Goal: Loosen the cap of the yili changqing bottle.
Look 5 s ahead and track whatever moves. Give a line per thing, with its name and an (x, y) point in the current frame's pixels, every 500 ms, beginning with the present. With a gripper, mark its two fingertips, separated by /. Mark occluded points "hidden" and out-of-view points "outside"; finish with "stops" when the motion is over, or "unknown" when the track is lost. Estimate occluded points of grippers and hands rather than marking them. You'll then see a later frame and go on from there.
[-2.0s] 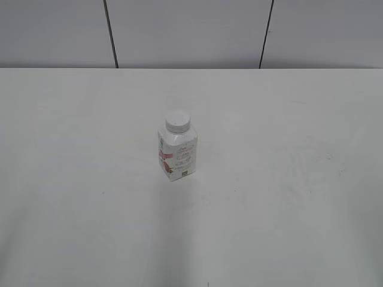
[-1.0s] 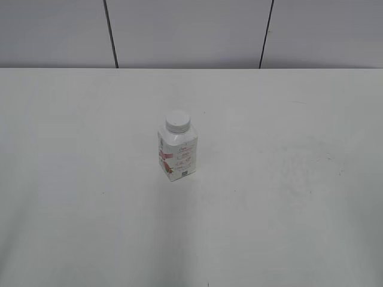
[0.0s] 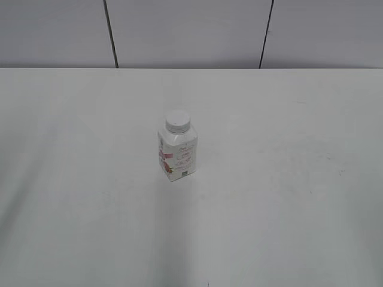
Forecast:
white yogurt bottle: (178, 149) (178, 149) (178, 149) (178, 149) (178, 149) (178, 149) (178, 149) (177, 149) (192, 157) (202, 163) (200, 163)
white screw cap: (178, 121) (178, 121) (178, 121) (178, 121) (178, 121) (178, 121) (178, 121) (177, 120) (193, 130) (202, 136) (200, 137)
robot's left gripper: outside outside (47, 97)/(74, 110) (121, 129)/(137, 148) (158, 126)/(175, 149) (164, 130)/(181, 151) (169, 138)/(185, 158) (175, 142)/(185, 156) (196, 145)/(202, 160) (200, 159)/(202, 174) (199, 159)/(200, 174)

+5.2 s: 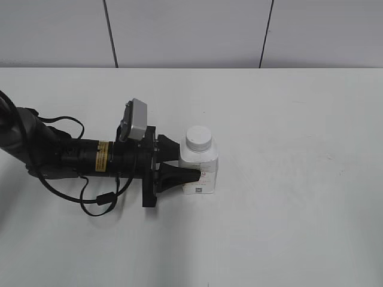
robot's right gripper: outside outside outside outside (313, 96)/(355, 107) (225, 96)/(262, 106) (188, 110)/(224, 118) (178, 128)/(214, 133) (181, 134)/(211, 138) (181, 141)/(211, 145) (185, 142)/(209, 144)

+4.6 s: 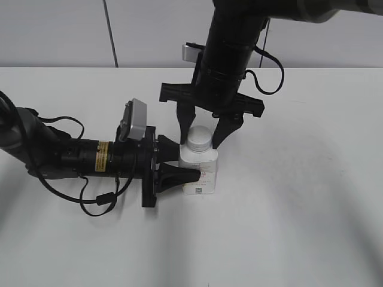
white screw cap: (199, 137) (201, 138) (200, 137) (200, 137) (200, 136) (199, 133) (200, 124) (209, 107) (241, 91) (323, 98) (357, 138)
robot's right gripper: (182, 141)/(210, 145) (185, 144)/(209, 144) (195, 151)/(205, 138) (204, 150)/(206, 134) (206, 150)/(204, 133) (208, 148)/(203, 131) (206, 136)/(199, 119) (208, 124)/(202, 106) (231, 102)/(241, 89) (310, 104)/(328, 101) (347, 149)/(367, 151)

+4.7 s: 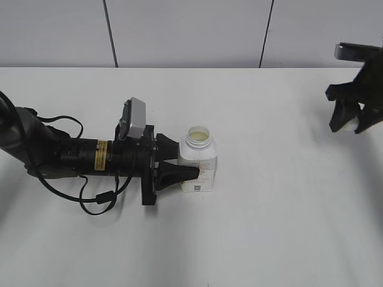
white screw cap: (348, 123) (364, 149) (360, 155) (358, 159) stops
robot's left gripper: (198, 158)/(200, 173) (198, 158)/(200, 173) (198, 158)/(200, 173) (198, 158)/(200, 173) (197, 155)/(200, 180) (198, 153)/(200, 179) (198, 150)/(200, 176) (200, 107)/(203, 134) (156, 32)/(174, 51) (37, 20)/(74, 27) (27, 57)/(64, 64)
robot's right gripper: (333, 128)/(352, 128) (350, 154)/(370, 155) (349, 159)/(370, 160) (344, 159)/(374, 160) (343, 154)/(373, 156) (344, 150)/(374, 154) (357, 137)/outside (361, 125)/outside (362, 124)/outside (359, 127)/outside (365, 60)/outside

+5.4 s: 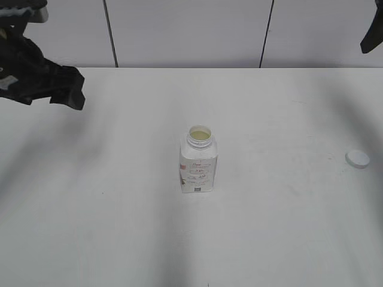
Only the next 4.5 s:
robot's left gripper: (40, 92)/(75, 97) (35, 78)/(73, 80) outside/(35, 103) outside/(4, 88) outside outside stops
robot's right gripper: (366, 50)/outside (367, 46)/outside outside outside outside stops

